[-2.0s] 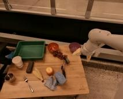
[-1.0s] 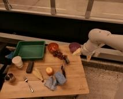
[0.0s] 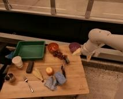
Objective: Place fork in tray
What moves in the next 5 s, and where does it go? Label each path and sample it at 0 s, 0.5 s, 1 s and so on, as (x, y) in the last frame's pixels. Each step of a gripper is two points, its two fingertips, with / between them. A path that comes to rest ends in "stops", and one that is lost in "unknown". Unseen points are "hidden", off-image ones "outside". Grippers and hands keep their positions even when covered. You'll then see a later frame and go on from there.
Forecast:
robot's right gripper: (75, 56)/(88, 60) (71, 56)/(85, 60) (55, 60)/(69, 60) (39, 64)/(55, 63) (38, 65)/(53, 63) (22, 68)/(38, 64) (14, 72)/(31, 67) (14, 72)/(31, 67) (13, 79)/(29, 74) (11, 79)/(27, 74) (10, 78)/(26, 72)

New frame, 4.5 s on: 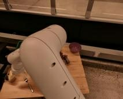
robot's right gripper: (11, 79)/(27, 74) (10, 78)/(26, 72) (11, 78)/(27, 73) (12, 79)/(27, 74) (13, 80)/(28, 74) (18, 79)/(32, 73) (15, 78)/(30, 73) (15, 79)/(30, 74) (16, 81)/(31, 75) (17, 81)/(28, 77) (22, 78)/(24, 78)

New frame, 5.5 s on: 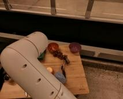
silver fork: (24, 88) (24, 86) (20, 82) (19, 78) (21, 71) (23, 66) (24, 65) (26, 58) (29, 51) (31, 44) (31, 46)
robot's right gripper: (23, 79)/(23, 78) (23, 78)/(23, 77) (21, 72)/(22, 71) (20, 70)/(21, 70) (22, 66)/(22, 66) (29, 57)/(29, 57) (29, 57)/(30, 57) (29, 52)/(30, 52) (34, 43)/(35, 43) (36, 39)/(37, 39) (36, 40)/(37, 40)

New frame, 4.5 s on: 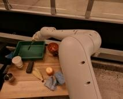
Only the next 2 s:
silver fork: (31, 44) (31, 46) (32, 48) (31, 50) (30, 50)
robot's right gripper: (36, 39)/(37, 39) (36, 40)/(37, 40) (37, 42)/(38, 42) (37, 45)/(39, 46) (33, 44)/(40, 48)

